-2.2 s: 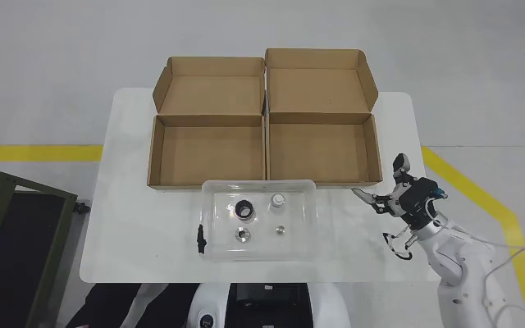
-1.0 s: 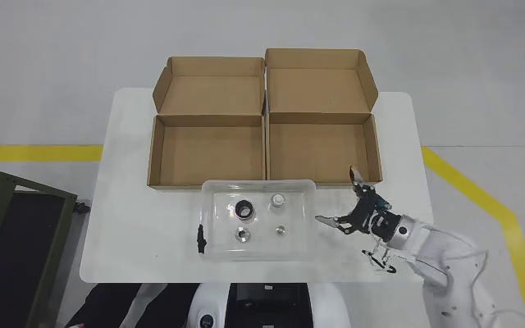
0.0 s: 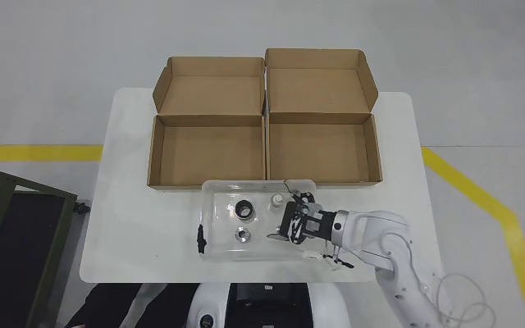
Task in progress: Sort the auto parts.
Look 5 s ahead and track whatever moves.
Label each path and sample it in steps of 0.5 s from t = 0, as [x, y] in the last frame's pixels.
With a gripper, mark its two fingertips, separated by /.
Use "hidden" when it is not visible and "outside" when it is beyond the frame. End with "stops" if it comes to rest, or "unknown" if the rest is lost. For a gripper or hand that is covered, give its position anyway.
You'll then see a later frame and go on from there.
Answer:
small white plastic bottle: [277, 203] [277, 203] [277, 203] [275, 205] [287, 191] [301, 173] [316, 154] [310, 151] [302, 146] [302, 137] [295, 142]
robot's right gripper: [268, 239]/[284, 183] [268, 225]/[278, 190] [267, 225]/[279, 186] [267, 213]/[271, 198] [262, 217]/[267, 198] [274, 192]/[280, 169] [304, 163]/[311, 138] [302, 158]/[310, 133] [290, 152]/[298, 136] [292, 136]/[302, 125] [286, 146]/[295, 134]

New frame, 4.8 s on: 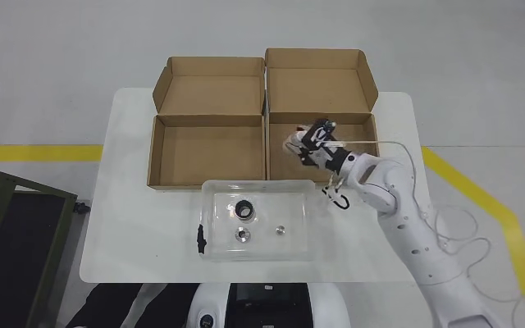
robot's right gripper: [286, 143]/[296, 132] [284, 149]/[293, 138] [282, 151]/[293, 138] [280, 157]/[312, 120] [277, 194]/[307, 143] [276, 234]/[291, 184] [279, 237]/[286, 200] [277, 238]/[280, 209] [280, 239]/[281, 213] [277, 231]/[277, 224] [271, 223]/[271, 217]

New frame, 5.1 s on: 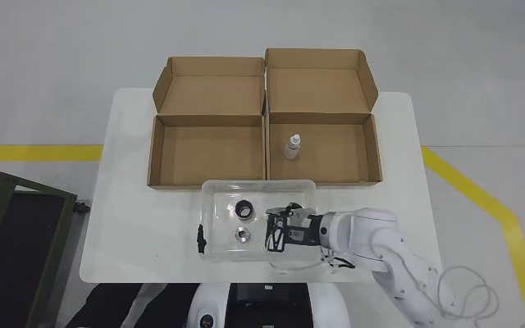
small metal fitting with yellowish cap: hidden hidden hidden [278, 168] [293, 157] [281, 163] [295, 156] [310, 149] [313, 149] [314, 153] [313, 155]
robot's right gripper: [268, 221]/[269, 214] [257, 206]/[259, 199] [263, 188]/[266, 178] [287, 167]/[292, 155] [299, 163]/[304, 150] [284, 167]/[288, 157] [287, 163]/[290, 156] [307, 148]/[310, 142] [308, 149]/[311, 144] [310, 153]/[313, 148] [305, 160]/[314, 147]

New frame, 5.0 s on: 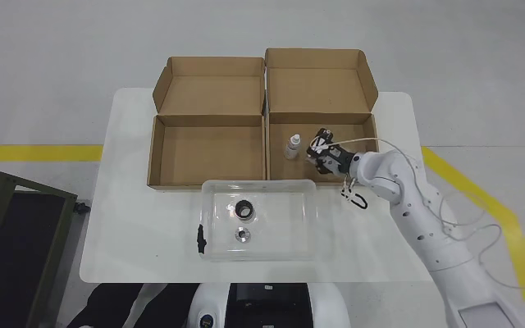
black cylindrical bushing: [244, 210] [244, 210] [244, 210] [244, 210] [244, 210] [244, 210] [244, 210] [243, 210] [239, 210] [236, 206] [236, 195]
robot's right gripper: [305, 160]/[314, 147] [304, 158]/[317, 137] [291, 183]/[303, 155] [264, 219]/[271, 186] [251, 233]/[257, 193] [244, 232]/[249, 191] [240, 226]/[246, 190] [239, 222]/[243, 195] [236, 223]/[238, 199] [230, 219]/[234, 193] [225, 212]/[230, 182]

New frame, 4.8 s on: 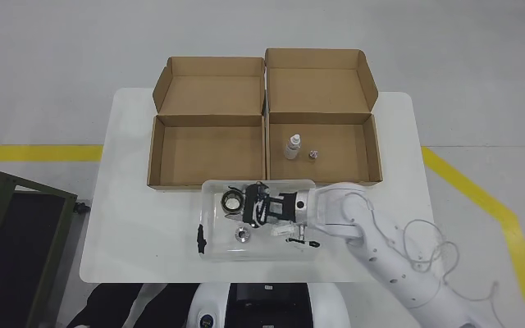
black cylindrical bushing: [233, 202] [241, 185] [272, 159] [301, 151] [292, 160] [257, 170] [235, 170] [229, 159] [232, 154] [236, 156] [236, 157]
robot's right gripper: [226, 216]/[231, 188] [229, 204]/[236, 170] [260, 176]/[272, 137] [292, 165]/[306, 126] [284, 179]/[296, 139] [243, 187]/[251, 153] [223, 187]/[231, 159] [217, 172]/[227, 147] [226, 162]/[236, 140] [230, 164]/[240, 144] [231, 165]/[241, 145]

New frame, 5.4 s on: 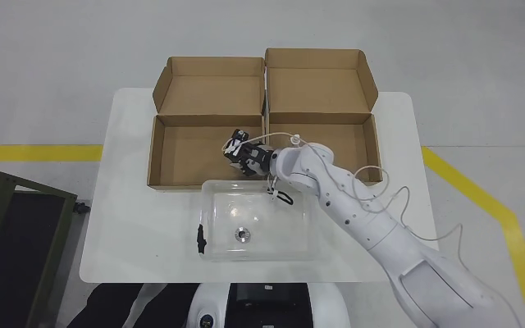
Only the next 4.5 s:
silver metal ring nut: [243, 235] [243, 235] [243, 235] [243, 235] [243, 235] [243, 235] hidden hidden [235, 231] [228, 214]
robot's right gripper: [231, 165]/[241, 145] [225, 167]/[240, 136] [218, 187]/[230, 144] [233, 218]/[240, 175] [246, 240]/[247, 194] [250, 244]/[248, 202] [246, 249]/[243, 211] [240, 245]/[238, 222] [235, 240]/[233, 224] [224, 223]/[224, 204]

